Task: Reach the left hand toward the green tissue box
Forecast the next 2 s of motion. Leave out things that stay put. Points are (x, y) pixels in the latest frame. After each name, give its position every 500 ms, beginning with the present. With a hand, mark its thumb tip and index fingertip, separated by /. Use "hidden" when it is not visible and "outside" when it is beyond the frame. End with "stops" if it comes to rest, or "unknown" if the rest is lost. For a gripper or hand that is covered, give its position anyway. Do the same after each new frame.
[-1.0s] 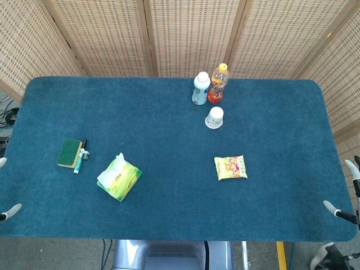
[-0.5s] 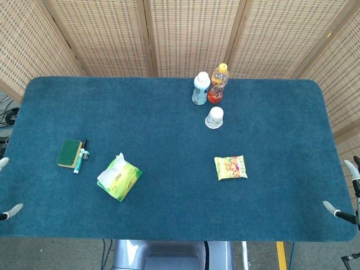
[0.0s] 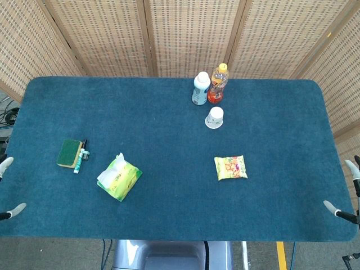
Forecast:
left robot hand: (26, 204)/(13, 158) (70, 198)/(66, 154) (103, 183)/(98, 144) (114, 170)/(112, 158) (115, 164)/(113, 161)

